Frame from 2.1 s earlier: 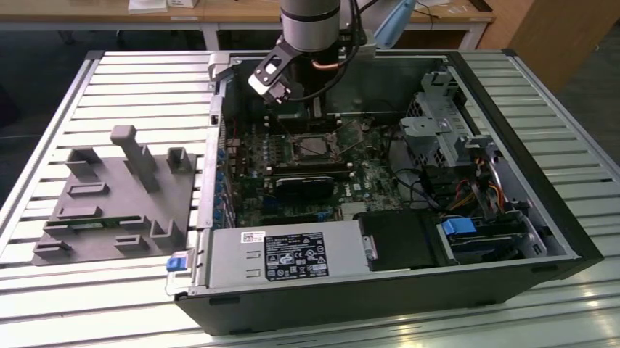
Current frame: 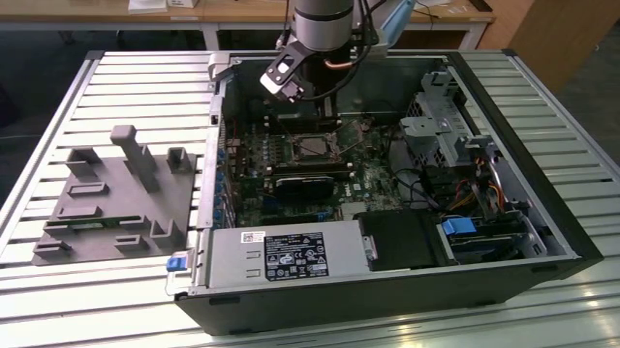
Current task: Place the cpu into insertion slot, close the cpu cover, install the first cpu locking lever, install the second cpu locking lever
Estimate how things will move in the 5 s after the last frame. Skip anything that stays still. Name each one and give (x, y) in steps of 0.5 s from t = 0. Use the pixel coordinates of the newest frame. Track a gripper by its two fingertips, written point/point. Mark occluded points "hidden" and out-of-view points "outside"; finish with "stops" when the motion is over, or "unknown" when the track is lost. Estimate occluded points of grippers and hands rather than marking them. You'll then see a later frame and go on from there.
gripper: (323, 134)/(323, 134) (325, 133)/(325, 132) (325, 129)/(325, 129) (329, 129)/(329, 129) (335, 128)/(335, 128) (343, 128)/(343, 128) (350, 128)/(350, 127) (357, 127)/(357, 127) (363, 127)/(363, 127) (366, 127)/(366, 126) (370, 127)/(370, 126)

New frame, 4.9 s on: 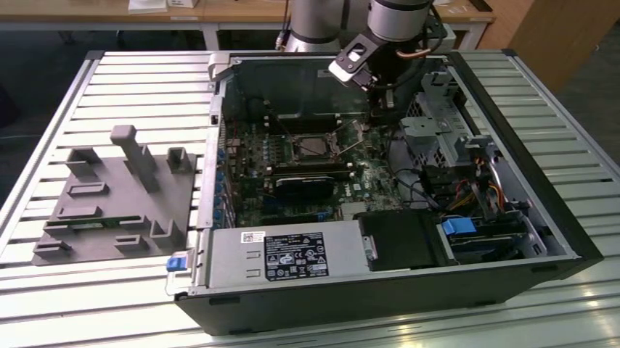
metal cpu locking lever: (350, 140) (350, 140) (350, 140) (350, 140) (350, 140) (350, 140) (348, 140) (346, 139) (345, 139) (341, 137) (337, 136)
gripper: (369, 127)/(369, 126) (370, 128)/(370, 128) (369, 131)/(369, 131) (369, 133)/(369, 133) (368, 135)/(368, 135) (368, 135)/(368, 135) (364, 136)/(363, 135) (359, 136)/(358, 136) (357, 136)/(357, 136) (351, 136)/(351, 136) (343, 137)/(343, 136)

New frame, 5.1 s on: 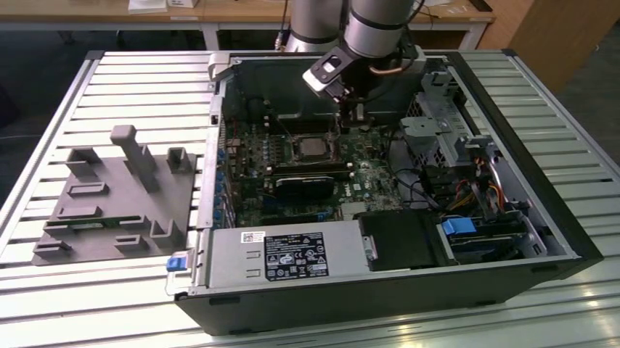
metal cpu locking lever: (336, 135) (333, 135) (331, 136) (329, 136) (328, 137) (326, 138) stops
gripper: (341, 137)/(341, 136) (335, 137)/(335, 137) (331, 137)/(331, 137) (328, 137)/(328, 137) (325, 138)/(325, 138) (322, 138)/(322, 138) (320, 139)/(320, 139) stops

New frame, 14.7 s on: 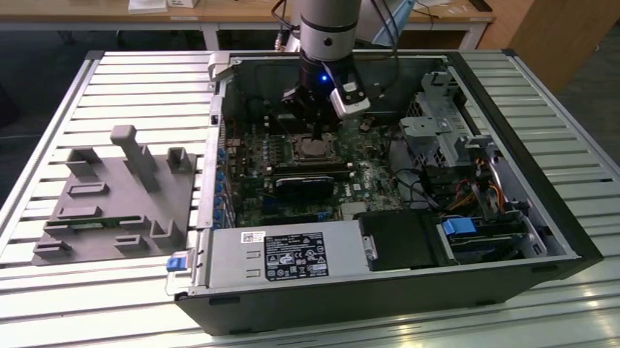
gripper: (317, 141)/(317, 141) (317, 140)/(317, 139) (317, 139)/(317, 139) (317, 139)/(317, 139) (316, 139)/(316, 139) (312, 140)/(312, 140) (306, 140)/(306, 140) (299, 140)/(299, 140) (293, 140)/(292, 140) (288, 140)/(288, 140) (283, 141)/(283, 141)

